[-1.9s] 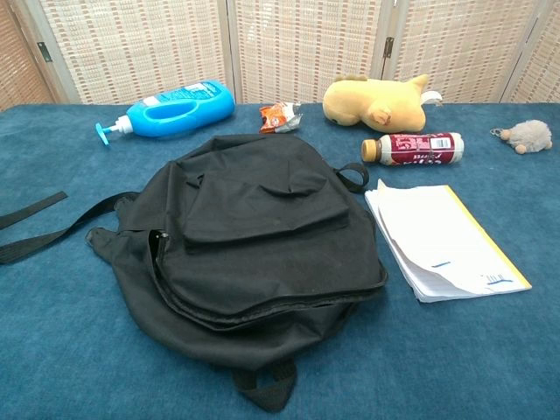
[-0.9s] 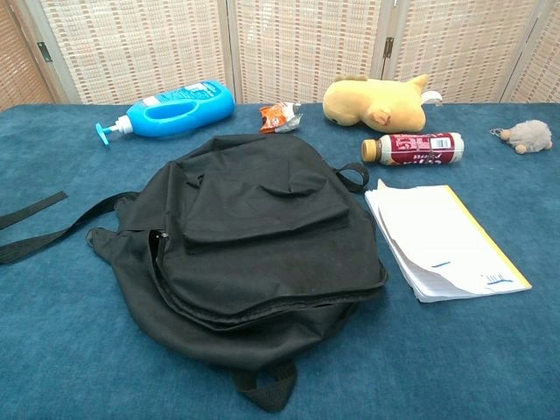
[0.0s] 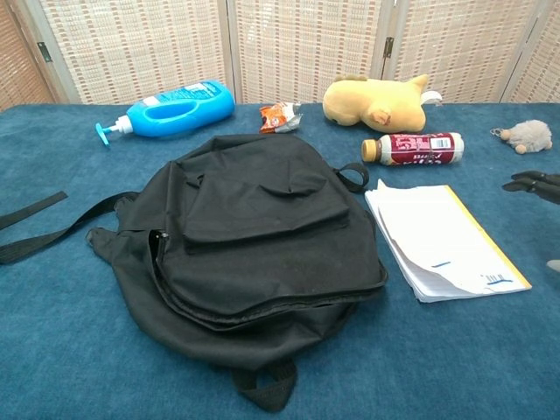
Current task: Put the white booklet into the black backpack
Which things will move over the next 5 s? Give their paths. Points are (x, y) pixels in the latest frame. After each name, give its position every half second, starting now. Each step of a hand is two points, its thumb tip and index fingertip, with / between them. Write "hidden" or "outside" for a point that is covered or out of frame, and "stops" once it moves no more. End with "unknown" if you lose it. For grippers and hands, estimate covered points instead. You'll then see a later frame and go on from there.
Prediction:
white booklet: (442, 241) (442, 241) (419, 240) (414, 241) (414, 241) (414, 241) (414, 241) (412, 237) (411, 230) (409, 221) (410, 219)
right robot hand: (549, 264)/(504, 187) (526, 276)/(479, 202) (483, 291)/(429, 217) (493, 280)/(434, 207) (477, 264)/(427, 207) (472, 267)/(423, 219) (468, 271)/(419, 225) (460, 266)/(411, 218) (449, 255)/(398, 202) (438, 243)/(391, 195) (436, 239)/(403, 211)

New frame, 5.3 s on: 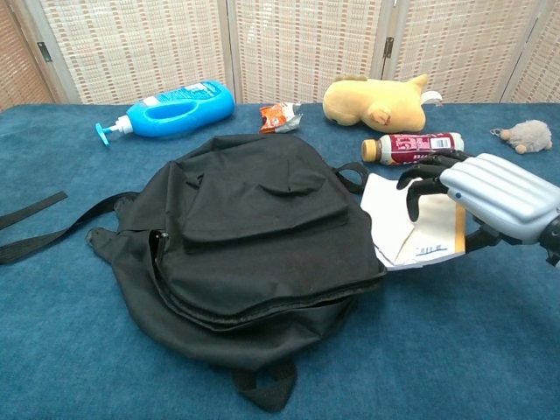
white booklet: (411, 221) (419, 220) (459, 177) (494, 112) (500, 86) (498, 89) (499, 93) (504, 80) (499, 66) (452, 140) (351, 239)
black backpack: (244, 251) (244, 251) (244, 251) (244, 251) (244, 251) (244, 251) (244, 251) (244, 250) (244, 242) (245, 230) (244, 227)
left robot hand: outside outside outside (62, 255)/(151, 153) (106, 277)/(190, 188) (173, 309)/(246, 237) (205, 289)/(244, 250) (221, 255)/(238, 238) (216, 193)/(225, 178) (208, 145)/(208, 132) (202, 136)/(200, 126)
right robot hand: (437, 240)/(414, 220) (450, 236)/(443, 224) (495, 196)/(499, 182) (544, 126)/(548, 109) (558, 97)/(558, 77) (558, 99)/(558, 80) (558, 104)/(558, 86) (558, 92)/(558, 73) (558, 84)/(558, 62) (558, 154)/(558, 131) (433, 233)/(428, 216)

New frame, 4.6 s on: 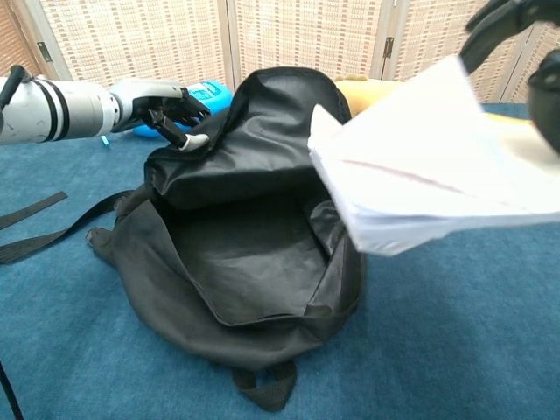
white booklet: (437, 166) (332, 252) (259, 272) (242, 267) (224, 249) (214, 235) (221, 234) (234, 245) hidden hidden hidden
black backpack: (245, 228) (243, 227) (243, 228) (243, 229) (243, 229) (243, 229) (243, 229) (243, 232) (243, 242) (242, 249) (242, 249)
left robot hand: (207, 139)/(206, 128) (201, 136)/(198, 126) (200, 134)/(196, 125) (200, 134)/(197, 126) (198, 133)/(195, 125) (195, 129)/(193, 122) (193, 129)/(191, 122) (193, 134)/(190, 128) (172, 138)/(171, 120) (135, 140)/(139, 108) (50, 135)/(71, 87)
right robot hand: (558, 177)/(558, 154) (406, 244)/(400, 228) (319, 262)/(313, 251) (291, 264)/(287, 256) (270, 255)/(266, 248) (256, 244)/(251, 237) (266, 248)/(198, 207) (298, 241)/(213, 192) (413, 213)/(330, 136) (516, 189)/(448, 89) (558, 179)/(544, 80)

